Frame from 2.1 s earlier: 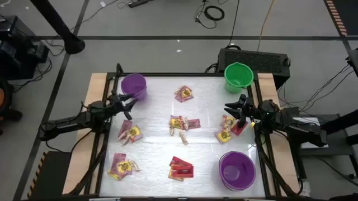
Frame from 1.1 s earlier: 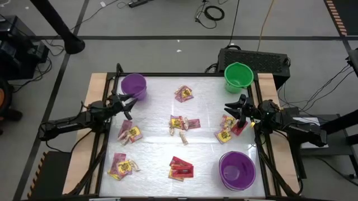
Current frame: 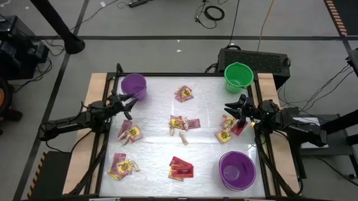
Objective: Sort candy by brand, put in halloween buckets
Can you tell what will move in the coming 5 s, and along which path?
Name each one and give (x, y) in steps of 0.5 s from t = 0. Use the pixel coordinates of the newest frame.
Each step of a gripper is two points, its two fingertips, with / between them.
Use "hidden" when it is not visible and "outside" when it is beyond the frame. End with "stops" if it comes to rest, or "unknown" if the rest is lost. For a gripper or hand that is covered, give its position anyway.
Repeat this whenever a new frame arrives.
yellow candy packet: (223, 136) (223, 136) (223, 136) (223, 136) (223, 136) (223, 136) (223, 136) (223, 136) (223, 136) (216, 133) (199, 124)
robot's left gripper: (136, 95)/(139, 99) (136, 95)/(139, 99) (136, 95)/(139, 99) (136, 95)/(138, 99) (136, 96)/(137, 97) (136, 93)/(137, 95) (152, 91)/(154, 96) (158, 93)/(160, 98) (158, 92)/(159, 98) (158, 93)/(159, 98) (150, 85)/(152, 90)
robot's right gripper: (224, 109)/(224, 105) (224, 109)/(224, 105) (224, 109)/(224, 105) (225, 104)/(226, 101) (224, 101)/(224, 99) (204, 111)/(205, 107) (226, 123)/(229, 119) (216, 134)/(220, 132) (219, 138)/(223, 135) (221, 140)/(224, 138) (205, 125)/(205, 125)

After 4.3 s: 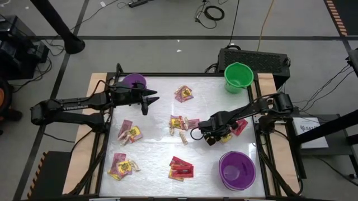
yellow candy packet: (223, 136) (206, 128) (185, 105) (156, 78) (135, 76) (138, 80) (137, 88) (136, 90) (136, 90) hidden hidden
robot's left gripper: (158, 92)/(159, 98) (155, 90)/(156, 95) (143, 81)/(146, 86) (135, 87)/(139, 90) (131, 95)/(135, 97) (133, 99)/(137, 101) (133, 99)/(137, 101) (137, 94)/(140, 97) (141, 85)/(144, 90) (146, 89)/(148, 94) (148, 86)/(151, 90)
robot's right gripper: (220, 138)/(223, 136) (215, 133)/(216, 132) (178, 104)/(178, 104) (153, 78)/(153, 78) (133, 79)/(133, 79) (137, 83)/(138, 82) (139, 84)/(141, 82) (157, 88)/(159, 86) (181, 112)/(182, 108) (195, 115)/(196, 111) (218, 118)/(222, 116)

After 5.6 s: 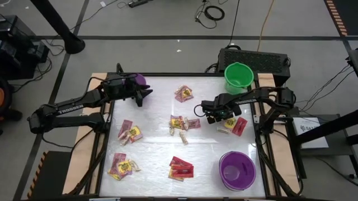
yellow candy packet: (229, 122) (205, 109) (181, 97) (159, 79) (135, 77) (135, 82) (136, 88) stops
robot's left gripper: (150, 86)/(153, 90) (150, 87)/(153, 91) (150, 87)/(153, 91) (140, 101)/(143, 104) (129, 110)/(133, 113) (128, 109)/(132, 112) (130, 106)/(134, 108) (132, 104)/(135, 107) (132, 103)/(136, 106) (135, 105)/(138, 108) (136, 114)/(139, 115)
robot's right gripper: (222, 119)/(226, 118) (221, 119)/(222, 119) (186, 104)/(187, 104) (159, 77)/(159, 77) (135, 74)/(135, 74) (135, 79)/(135, 79) (136, 82)/(137, 81) (141, 109)/(141, 108) (148, 125)/(146, 124) (151, 131)/(150, 129) (154, 145)/(151, 143)

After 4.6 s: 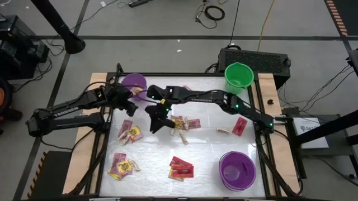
robot's left gripper: (135, 105)/(138, 107) (134, 118)/(138, 119) (124, 122)/(126, 125) (122, 119)/(125, 122) (122, 118)/(125, 121) (123, 118)/(126, 120) (123, 118)/(126, 120) (123, 132)/(123, 135) (124, 150)/(124, 156) (125, 158)/(124, 165) (123, 163)/(123, 167)
robot's right gripper: (153, 133)/(151, 131) (152, 148)/(149, 147) (132, 159)/(130, 156) (128, 173)/(125, 167) (130, 178)/(127, 169) (133, 180)/(130, 172) (131, 172)/(128, 164) (139, 162)/(137, 155) (147, 159)/(146, 151) stops

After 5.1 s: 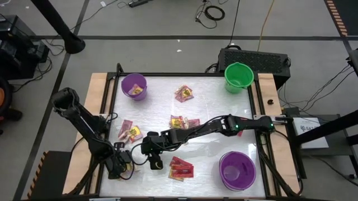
yellow candy packet: (125, 167) (123, 160) (129, 151) (133, 148) (135, 114) (137, 84) (137, 80) (136, 82) (136, 88) stops
robot's left gripper: (123, 164)/(123, 166) (124, 158)/(124, 158) (132, 147)/(132, 147) (131, 147)/(131, 149) (132, 141)/(132, 148) (136, 132)/(138, 138) (140, 117)/(144, 121) (140, 116)/(144, 120) (141, 116)/(144, 122) (141, 112)/(144, 118) (141, 111)/(146, 116)
robot's right gripper: (147, 160)/(146, 153) (140, 158)/(138, 150) (137, 155)/(136, 147) (138, 149)/(138, 149) (140, 117)/(140, 117) (140, 82)/(140, 82) (140, 82)/(140, 82) (140, 83)/(140, 83) (140, 86)/(142, 82) (173, 91)/(175, 86) (182, 90)/(184, 85)

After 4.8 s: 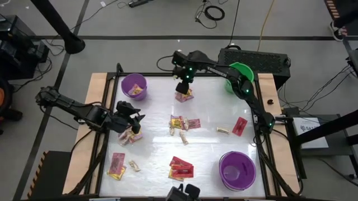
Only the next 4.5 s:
yellow candy packet: (186, 93) (186, 93) (187, 94) (187, 94) (165, 88) (145, 80) (135, 82) (135, 87) stops
small wrapped candy roll: (179, 90) (179, 90) (179, 90) (179, 90) (161, 86) (144, 79) (134, 81) (134, 87) stops
robot's left gripper: (141, 110)/(145, 116) (141, 110)/(146, 115) (141, 107)/(146, 112) (141, 107)/(146, 112) (142, 109)/(146, 114) (141, 122)/(144, 127) (141, 120)/(144, 124) (141, 117)/(145, 122) (145, 111)/(147, 116) (126, 81)/(130, 86)
robot's right gripper: (181, 90)/(184, 86) (184, 95)/(186, 91) (187, 94)/(189, 91) (188, 93)/(188, 93) (173, 87)/(173, 87) (137, 81)/(137, 81) (137, 79)/(137, 79) (136, 84)/(136, 84) (137, 86)/(137, 84) (140, 125)/(139, 122)

